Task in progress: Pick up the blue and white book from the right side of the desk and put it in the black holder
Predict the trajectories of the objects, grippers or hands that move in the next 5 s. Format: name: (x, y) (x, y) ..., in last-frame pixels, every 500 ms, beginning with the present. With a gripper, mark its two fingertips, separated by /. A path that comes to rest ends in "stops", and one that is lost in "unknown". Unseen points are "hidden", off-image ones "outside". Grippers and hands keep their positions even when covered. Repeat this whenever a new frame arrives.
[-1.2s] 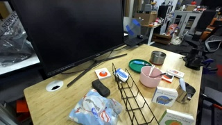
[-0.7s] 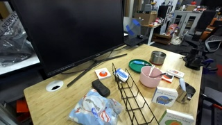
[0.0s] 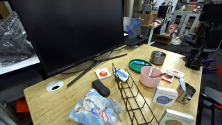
blue and white animal book: (165, 97) (165, 97) (165, 97) (165, 97) (165, 97) (165, 97) (165, 96) (163, 93) (162, 84) (158, 78) (153, 72)
gripper: (196, 47)/(201, 56) (195, 54)/(204, 64) (193, 62)/(205, 75) (183, 78)/(195, 93) (172, 83)/(180, 98) (166, 85)/(172, 100) (163, 89)/(167, 100) (161, 91)/(162, 94) (160, 85)/(160, 87) (156, 71)/(157, 73) (150, 68)/(152, 70)

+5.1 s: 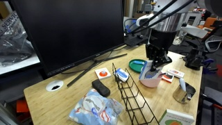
blue and white animal book: (151, 70) (144, 74) (136, 77) (131, 80) (132, 82) (132, 86) (133, 89) stops
gripper: (150, 68)/(152, 70) (148, 73)/(150, 75) (135, 75)/(136, 77) (128, 78)/(129, 80) (130, 81)/(131, 83) (131, 84)/(132, 86) (131, 86)/(133, 89) (128, 80)/(134, 89) (130, 73)/(139, 85) (135, 75)/(145, 87) (135, 75)/(145, 87)

